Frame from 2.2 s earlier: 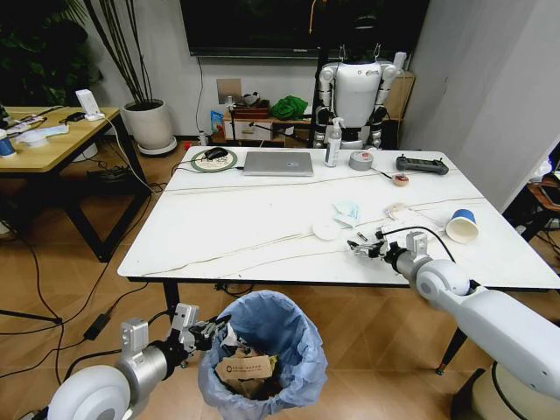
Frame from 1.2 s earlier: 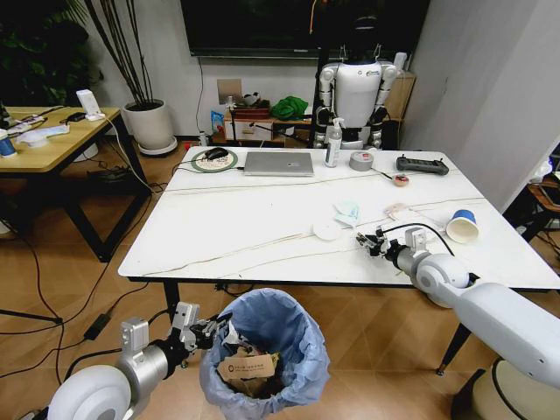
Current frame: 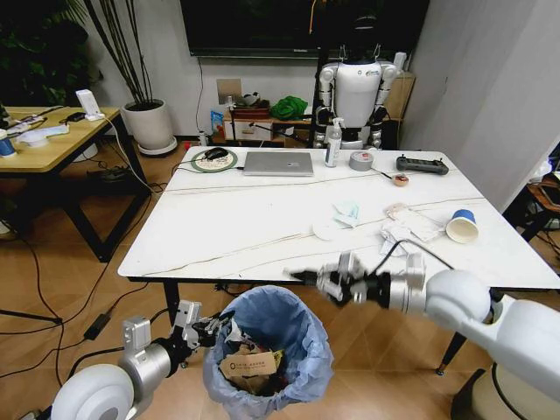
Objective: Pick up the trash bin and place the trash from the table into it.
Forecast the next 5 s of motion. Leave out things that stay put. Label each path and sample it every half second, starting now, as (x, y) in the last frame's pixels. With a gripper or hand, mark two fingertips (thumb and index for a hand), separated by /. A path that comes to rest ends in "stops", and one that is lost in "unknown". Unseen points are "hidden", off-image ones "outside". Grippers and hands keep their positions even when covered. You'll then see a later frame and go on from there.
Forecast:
small dark stick-shaped scrap: (292, 274) (275, 312) hidden hidden hidden hidden hidden hidden hidden hidden hidden
white plastic cup lid: (326, 229) (326, 229) (326, 229) (326, 229) (326, 229) (325, 229) (318, 234) (292, 263) (265, 292) (264, 318) (268, 333)
robot's right gripper: (294, 281)/(294, 282) (280, 313)/(280, 313) (293, 266)/(286, 286) (318, 215)/(295, 228) (326, 222)/(305, 233) (322, 231)/(310, 238) (315, 234)/(315, 234) (291, 223)/(291, 223) (256, 304)/(256, 304) (273, 306)/(273, 321) (294, 213)/(276, 233)

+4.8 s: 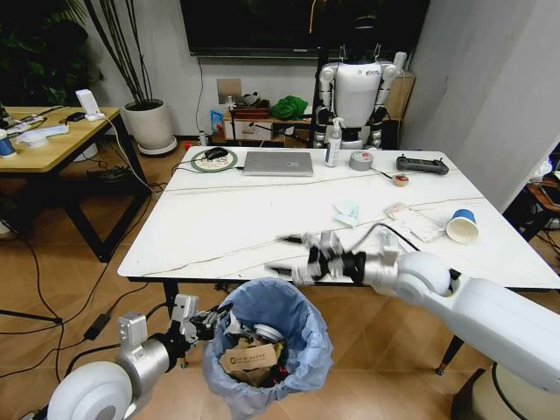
light blue face mask: (347, 213) (347, 213) (347, 213) (345, 212) (343, 209) (337, 209) (329, 210) (322, 205) (317, 204) (292, 231) (267, 272)
human hand on the right: outside outside outside outside outside outside (505, 2)/(513, 3) (506, 3)/(513, 5) outside outside (449, 69)/(454, 73)
robot's right gripper: (279, 241)/(271, 265) (325, 200)/(302, 211) (353, 203)/(329, 210) (362, 215)/(338, 220) (356, 217)/(342, 220) (349, 218)/(347, 219) (343, 213)/(343, 213) (336, 204)/(336, 204) (337, 198)/(337, 198) (321, 211)/(321, 211) (282, 267)/(282, 267)

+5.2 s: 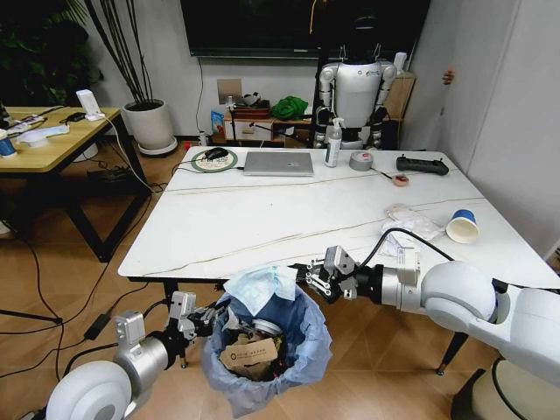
light blue face mask: (262, 287) (277, 294) (279, 310) (271, 332) (270, 337) (267, 334) (265, 331) (266, 332) (266, 331) (263, 334) (260, 331)
blue paper cup: (462, 226) (462, 226) (462, 226) (462, 226) (462, 226) (462, 226) (454, 226) (436, 227) (409, 226) (415, 226) (414, 226)
crumpled white paper: (398, 239) (398, 239) (398, 239) (398, 239) (398, 239) (398, 239) (390, 239) (370, 240) (344, 239) (350, 239) (348, 239)
clear plastic wrapper: (415, 222) (415, 222) (415, 222) (415, 222) (415, 222) (415, 222) (407, 223) (389, 223) (366, 222) (372, 222) (370, 222)
gray partition panel: (453, 92) (452, 92) (451, 92) (450, 92) (450, 92) (449, 92) (444, 92) (432, 92) (420, 92) (426, 92) (425, 92)
human hand on the left: outside outside outside (487, 114)/(481, 128) (488, 115)/(484, 129) (489, 115)/(484, 129) (488, 115)/(483, 129) outside outside outside (479, 82)/(474, 91)
human hand on the right: (449, 69)/(454, 73) (487, 60)/(492, 64) (508, 55)/(512, 61) (518, 54)/(520, 60) (524, 55)/(525, 61) (524, 57)/(525, 63) (514, 60)/(517, 65) (492, 64)/(500, 67) (481, 65)/(490, 68) (494, 67)/(501, 73) (476, 54)/(469, 56)
robot's right gripper: (284, 271)/(284, 271) (292, 278)/(291, 284) (292, 275)/(287, 303) (296, 259)/(289, 302) (344, 184)/(322, 205) (412, 235)/(386, 244) (426, 253)/(400, 261) (430, 257)/(403, 265) (424, 256)/(396, 268) (431, 234)/(400, 236) (443, 229)/(414, 228)

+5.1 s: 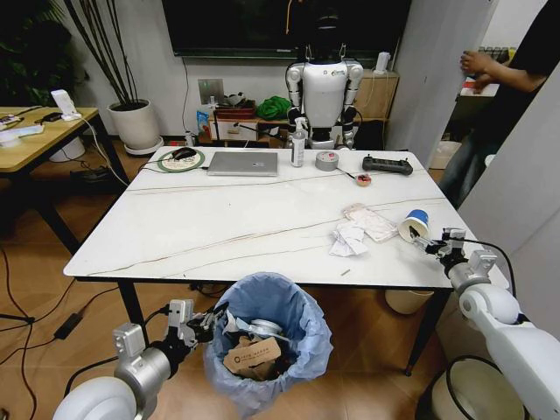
blue paper cup: (414, 226) (415, 226) (416, 219) (401, 212) (366, 217) (331, 222) (291, 278) (274, 296) (269, 302) (285, 317) (287, 319)
human hand on the left: (479, 82)/(474, 91) (476, 54)/(468, 58) outside outside outside outside outside outside outside outside outside
human hand on the right: (473, 52)/(463, 52) (471, 51)/(463, 54) (470, 51)/(461, 55) (464, 55)/(456, 59) (455, 64)/(448, 70) (446, 73)/(441, 81) (395, 14)/(389, 19) (390, 0)/(384, 1) (411, 108)/(404, 111) (415, 134)/(411, 140) (421, 139)/(418, 145)
robot's right gripper: (442, 230)/(414, 228) (437, 230)/(423, 229) (432, 229)/(432, 229) (419, 201)/(419, 201) (374, 193)/(374, 193) (355, 217)/(355, 217) (323, 264)/(323, 264) (295, 283)/(295, 283) (292, 285)/(292, 285) (293, 276)/(290, 294) (334, 209)/(315, 230)

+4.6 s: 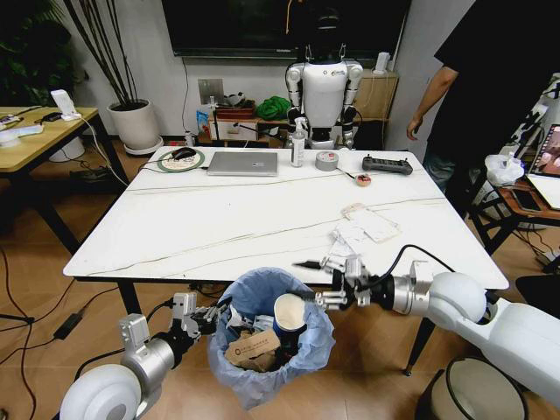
crumpled white paper: (348, 239) (348, 239) (349, 238) (350, 238) (338, 231) (307, 214) (247, 273) (260, 282) (274, 291) (272, 297) (273, 299)
gray partition panel: (425, 92) (425, 92) (426, 92) (427, 92) (429, 92) (433, 94) (443, 97) (453, 101) (464, 105) stops
human hand on the right: (415, 134)/(411, 140) (422, 140)/(419, 147) (426, 138)/(423, 144) (428, 133)/(426, 139) (443, 113)/(441, 120) (477, 73)/(473, 81) (508, 39)/(500, 42) (533, 45)/(527, 49) (558, 52)/(554, 57) outside (557, 45)/(549, 52)
robot's right gripper: (296, 271)/(292, 292) (343, 204)/(321, 222) (359, 220)/(335, 229) (358, 238)/(343, 245) (349, 238)/(344, 241) (327, 214)/(327, 214) (244, 286)/(244, 286) (260, 282)/(259, 292) (286, 274)/(283, 306) (303, 249)/(295, 287) (365, 206)/(344, 220)

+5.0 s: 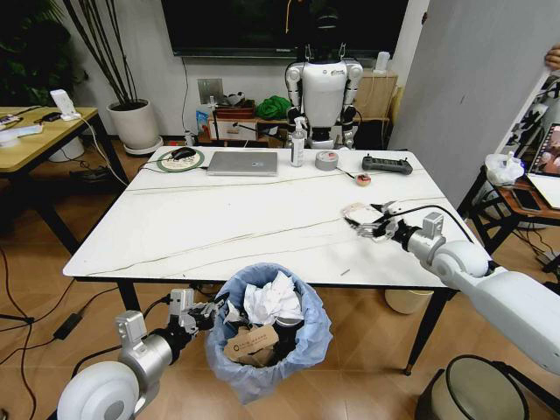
clear plastic wrapper: (370, 222) (370, 222) (370, 222) (370, 222) (370, 222) (370, 222) (370, 222) (370, 220) (367, 216) (359, 204) (303, 186)
gray partition panel: (466, 107) (463, 107) (458, 107) (465, 109) (481, 119) (495, 130) (499, 144) (510, 166) (518, 185) (523, 201) (529, 226)
human hand on the left: (427, 11)/(423, 17) (428, 12)/(425, 17) (431, 13)/(428, 18) (434, 14)/(431, 19) (452, 12)/(447, 15) (468, 10)/(461, 12) (473, 9)/(465, 13) outside outside outside outside
human hand on the right: (557, 45)/(549, 52) (554, 44)/(540, 49) (543, 45)/(526, 50) (554, 48)/(536, 52) outside outside outside outside (526, 20)/(537, 19) (544, 25)/(557, 24) outside
robot's right gripper: (365, 206)/(344, 220) (393, 203)/(370, 214) (394, 209)/(375, 230) (394, 213)/(376, 235) (392, 216)/(376, 238) (397, 215)/(380, 236) (393, 211)/(376, 232) (387, 217)/(379, 227) (382, 222)/(381, 223) (375, 207)/(375, 207) (340, 184)/(340, 184)

